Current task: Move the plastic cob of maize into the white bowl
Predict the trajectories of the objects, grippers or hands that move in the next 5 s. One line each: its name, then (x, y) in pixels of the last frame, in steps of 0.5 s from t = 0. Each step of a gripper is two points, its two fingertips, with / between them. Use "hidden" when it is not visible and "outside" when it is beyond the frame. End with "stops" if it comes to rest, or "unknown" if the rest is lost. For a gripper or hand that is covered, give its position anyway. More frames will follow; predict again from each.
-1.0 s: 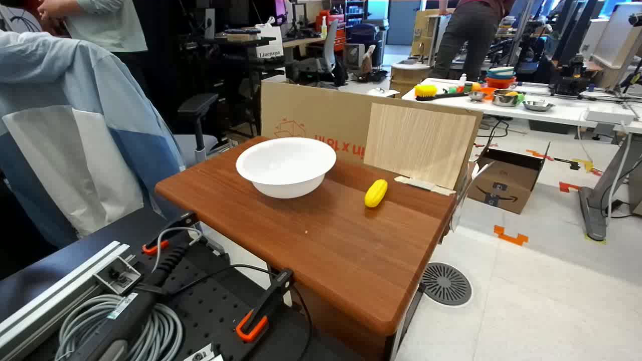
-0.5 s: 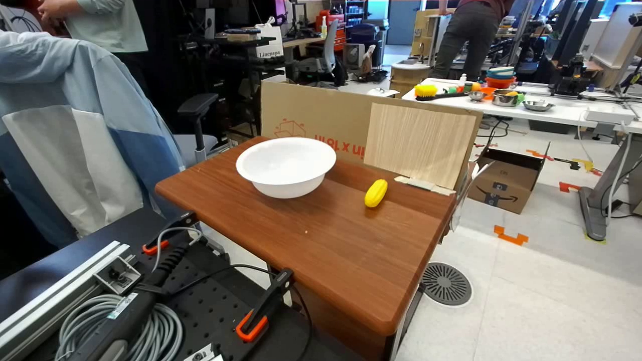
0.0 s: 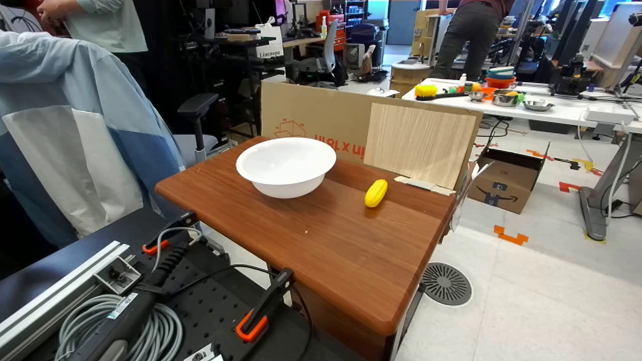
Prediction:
yellow plastic maize cob: (376, 194) (376, 194) (376, 194) (376, 194) (376, 194) (384, 194) (389, 182) (367, 133) (346, 84) (307, 91) (286, 141)
gripper: outside (402, 12)/(336, 27) (403, 106)/(353, 102) (396, 167)/(355, 158) (405, 198)/(364, 185) (420, 207)/(380, 195) (413, 211)/(386, 203) (422, 167)/(407, 164) (388, 76)/(371, 76) (311, 88)/(297, 87) (292, 150)/(280, 147)

